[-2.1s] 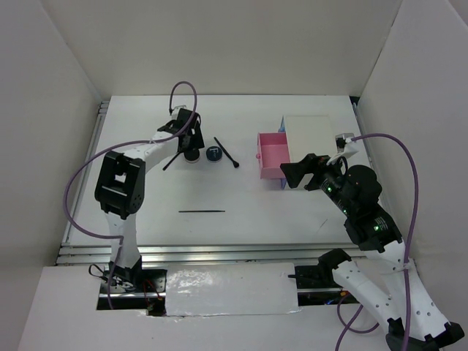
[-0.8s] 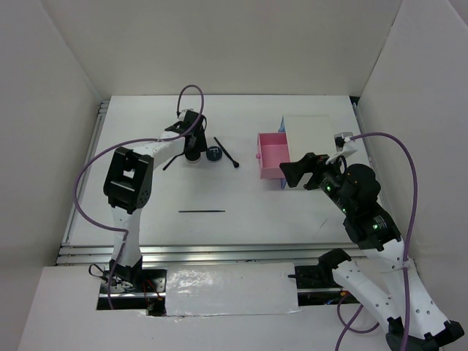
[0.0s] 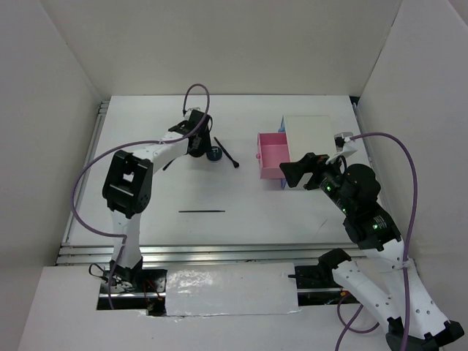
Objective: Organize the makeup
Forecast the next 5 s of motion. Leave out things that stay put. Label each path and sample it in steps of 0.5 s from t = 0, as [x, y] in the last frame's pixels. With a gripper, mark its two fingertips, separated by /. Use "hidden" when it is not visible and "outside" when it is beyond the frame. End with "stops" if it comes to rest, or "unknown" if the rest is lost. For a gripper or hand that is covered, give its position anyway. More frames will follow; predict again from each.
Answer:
round jar with plain black lid: [197, 151] hidden hidden [273, 151] stops
robot's left gripper: [188, 151]/[206, 149] [223, 119]/[242, 120] [258, 127]/[276, 132] [263, 137]/[285, 145] [221, 131]/[248, 134] [200, 146]/[223, 147] [201, 149]/[223, 148] [199, 157]/[218, 156] [190, 147]/[209, 146] [250, 112]/[270, 116] [260, 136]/[279, 143]

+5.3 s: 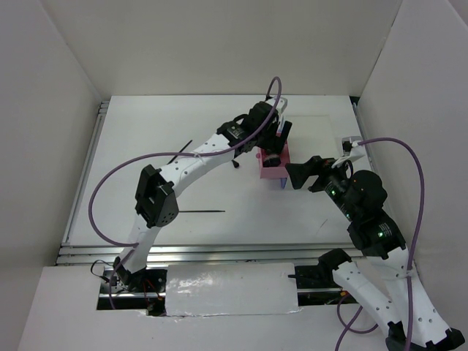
pink drawer: [273, 155] [273, 155] [282, 155] [299, 155] [302, 156] stops
robot's left gripper: [260, 136]/[283, 145] [241, 139]/[248, 139] [256, 149]/[263, 150] [275, 153]/[288, 156] [258, 161]/[275, 162] [270, 160]/[282, 159] [272, 160]/[282, 157] [277, 160]/[284, 157] [279, 160]/[285, 157] [281, 158]/[286, 154] [280, 164]/[286, 160]

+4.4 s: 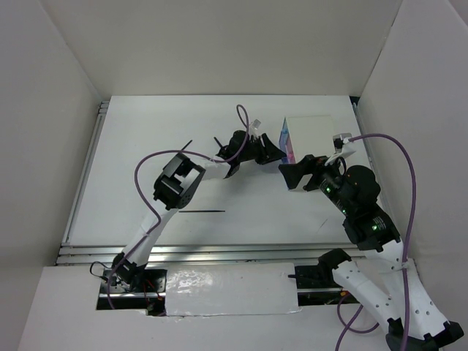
wide blue drawer: [299, 161] [299, 161] [299, 161] [299, 161] [300, 161] [300, 161] [292, 160] [279, 159] [275, 159] stops
robot's left gripper: [280, 158]/[286, 154] [280, 162]/[286, 158] [281, 164]/[286, 160] [281, 163]/[286, 159] [283, 160]/[287, 157] [284, 159]/[286, 157] [276, 158]/[278, 156] [260, 155]/[262, 153] [249, 153]/[256, 147] [217, 123]/[235, 117] [155, 133]/[177, 125]
robot's right gripper: [279, 163]/[302, 160] [279, 163]/[302, 160] [279, 164]/[301, 161] [279, 164]/[301, 161] [279, 164]/[301, 161] [278, 164]/[301, 161] [278, 164]/[301, 161] [278, 163]/[301, 161] [286, 163]/[289, 163] [277, 162]/[294, 160] [263, 161]/[284, 159]

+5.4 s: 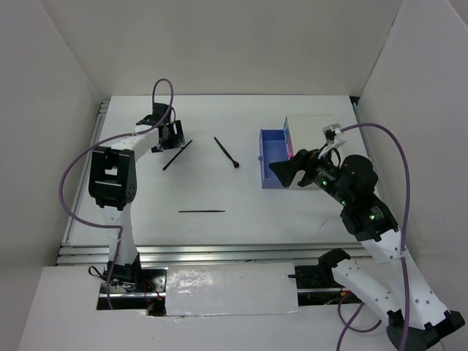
black makeup brush with small head: [178, 155] [178, 155] [177, 154] [178, 156] [196, 155] [219, 151] [235, 151] [240, 151] [249, 142] [267, 144] [272, 154]
robot's left gripper: [162, 151]/[182, 146] [170, 157]/[186, 155] [173, 159]/[181, 158] [178, 158]/[178, 158] [184, 154]/[184, 154] [220, 152]/[220, 152] [233, 155]/[233, 155] [239, 158]/[239, 158] [209, 156]/[231, 156] [189, 156]/[214, 153] [198, 159]/[222, 157]
robot's right gripper: [269, 162]/[290, 156] [269, 165]/[289, 159] [269, 165]/[290, 160] [270, 167]/[290, 161] [266, 166]/[285, 162] [249, 152]/[266, 155] [238, 145]/[251, 149] [235, 148]/[236, 148] [240, 130]/[241, 130] [272, 140]/[273, 140] [266, 143]/[284, 144]

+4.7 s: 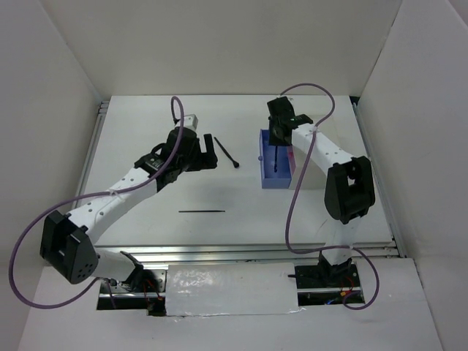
black makeup brush with small head: [276, 151] [268, 156] stops
black makeup brush with round head: [227, 152] [227, 152] [227, 152] [226, 153] [225, 154] [237, 145] [243, 147] [249, 142] [260, 136] [274, 148] [274, 159]
robot's left gripper: [192, 160]/[217, 158] [205, 152]/[229, 149] [213, 156]/[234, 149] [217, 156]/[230, 153] [223, 158]/[226, 157] [238, 140]/[241, 140] [242, 150]/[244, 150] [242, 151]/[252, 153] [198, 156]/[221, 151] [173, 178]/[197, 170] [171, 193]/[193, 181]
robot's right gripper: [273, 142]/[281, 143] [269, 136]/[288, 138] [266, 155]/[284, 157] [262, 156]/[279, 156] [262, 157]/[280, 156] [258, 149]/[276, 152] [248, 137]/[260, 142] [244, 138]/[245, 138] [261, 121]/[263, 121] [273, 135]/[279, 136] [263, 135]/[287, 137]

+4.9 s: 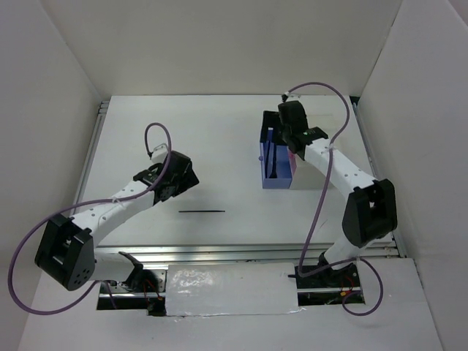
thin black liner brush: [202, 211] [202, 211] [202, 212] [202, 212] [206, 208] [215, 199] [231, 184] [242, 175] [248, 166] [261, 133] [267, 144]
robot's left gripper: [171, 192]/[193, 180] [181, 205]/[200, 190] [200, 218]/[218, 203] [207, 217]/[216, 209] [213, 214]/[213, 214] [211, 208]/[211, 208] [232, 195]/[232, 195] [245, 187]/[246, 187] [236, 184]/[256, 184] [203, 181]/[227, 181] [177, 192]/[203, 194]
robot's right gripper: [264, 135]/[288, 137] [262, 149]/[286, 151] [261, 151]/[285, 153] [264, 149]/[287, 150] [264, 149]/[288, 150] [259, 151]/[282, 151] [245, 160]/[263, 158] [234, 164]/[245, 161] [238, 163]/[238, 163] [258, 125]/[258, 125] [268, 134]/[281, 134]

